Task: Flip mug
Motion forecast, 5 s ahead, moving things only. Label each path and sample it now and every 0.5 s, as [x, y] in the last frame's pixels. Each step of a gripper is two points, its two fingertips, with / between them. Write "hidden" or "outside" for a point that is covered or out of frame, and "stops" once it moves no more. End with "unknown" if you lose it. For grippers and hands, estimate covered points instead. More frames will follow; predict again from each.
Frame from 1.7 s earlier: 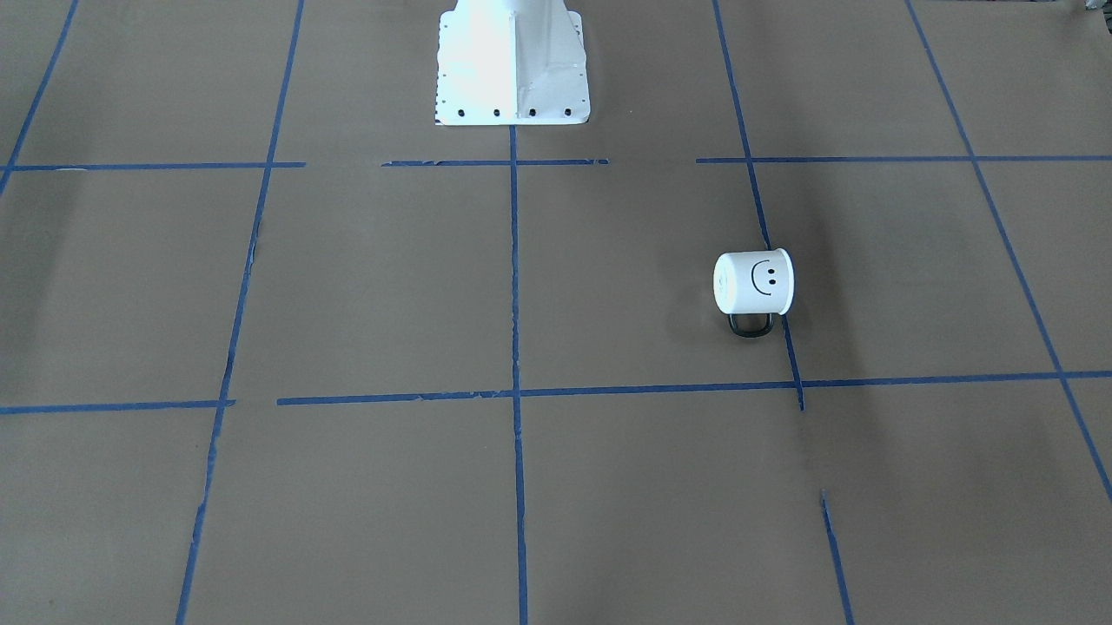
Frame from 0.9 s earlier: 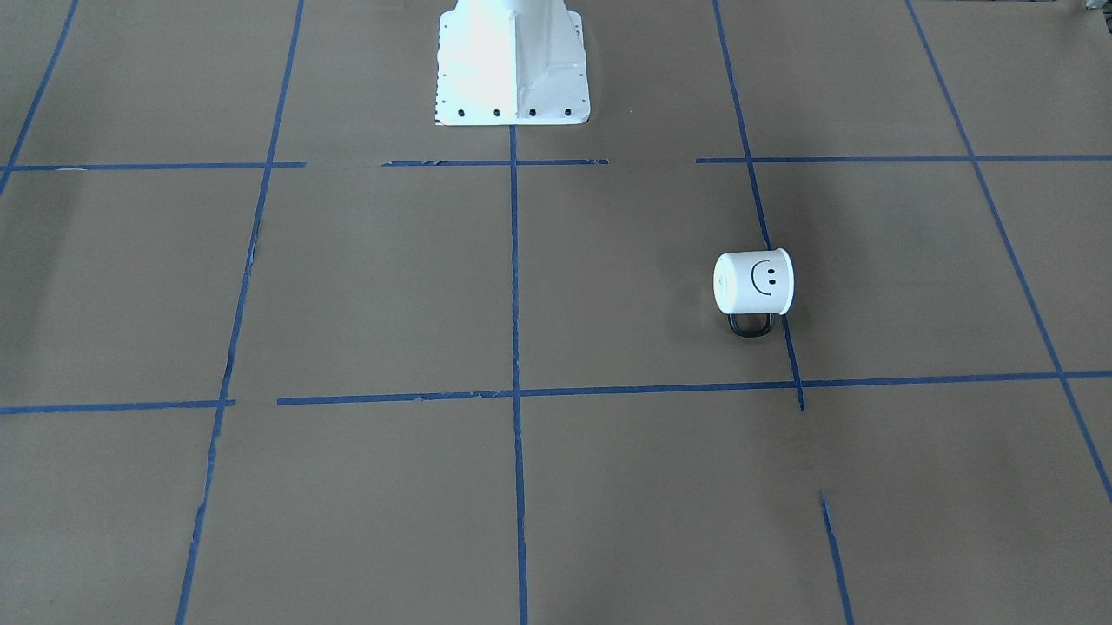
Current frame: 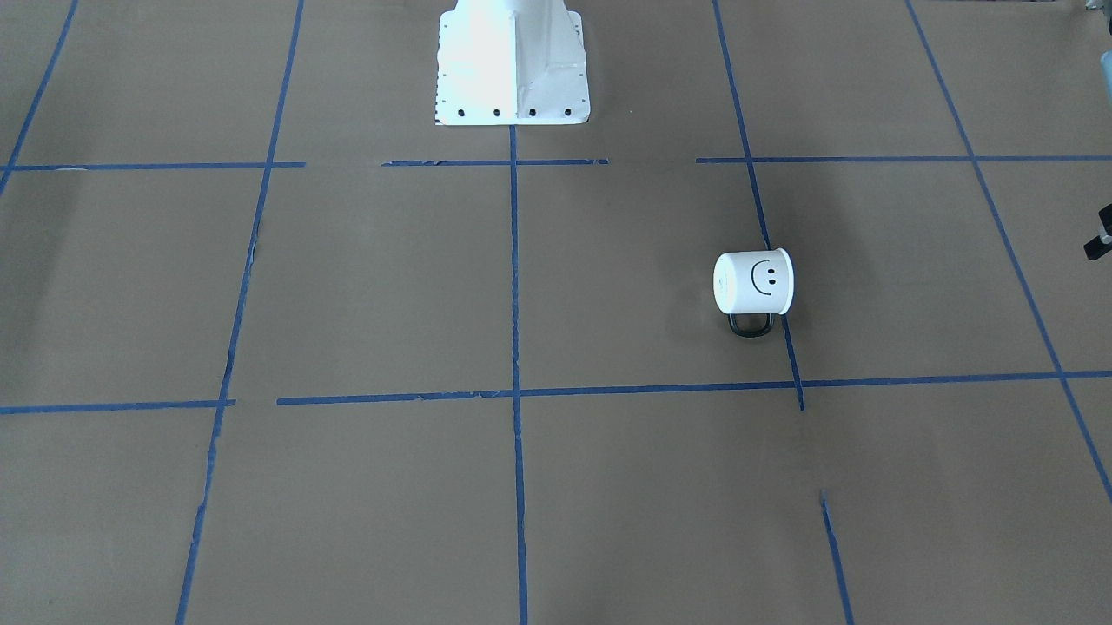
white smiley mug with black handle: [752, 285] [752, 285] [752, 285] [752, 285] [752, 285] [752, 285] [752, 283] [752, 278] [752, 272] [732, 273] [683, 281]
robot's left gripper: outside/[1080, 247] [1059, 260]/[1006, 244] [980, 269]/[941, 253] [917, 273]/[890, 264] [861, 276]/[850, 267] [820, 283]/[814, 271] [785, 281]/[778, 268] [762, 280]/[755, 268] [751, 272]/[750, 270] [746, 257]/[745, 256] [709, 256]/[709, 255]

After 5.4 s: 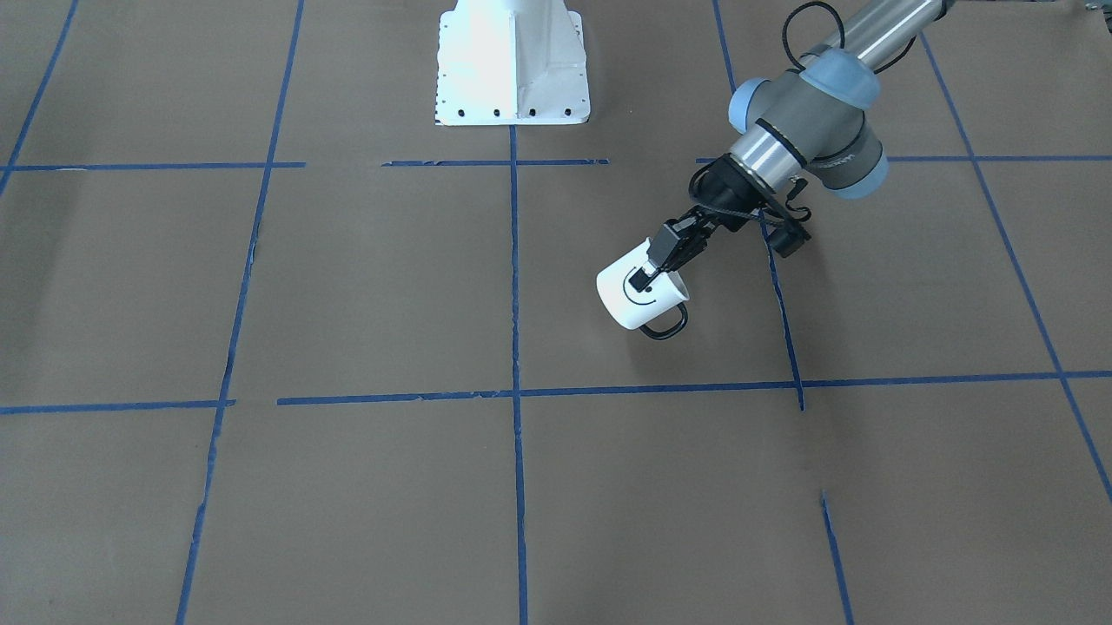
white smiley mug with black handle: [641, 288] [592, 299] [542, 309] [533, 294] [523, 279] stops
robot's left gripper: [638, 288]/[637, 287] [568, 316]/[566, 317] [524, 317]/[521, 319] [502, 304]/[499, 306] [500, 295]/[497, 298] [506, 290]/[491, 300] [526, 262]/[476, 292] [598, 247]/[533, 272] [773, 272]/[700, 283] [1014, 287]/[932, 282] outside/[1108, 220]

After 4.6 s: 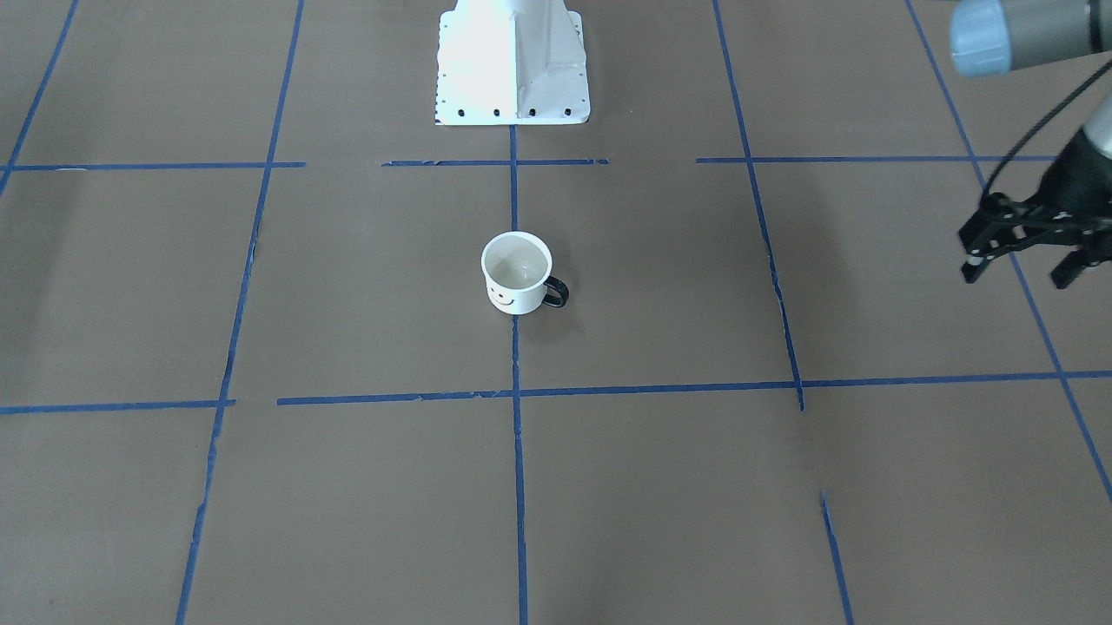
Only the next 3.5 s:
robot's left gripper: [1051, 282]/[967, 276] outside outside outside outside outside stops

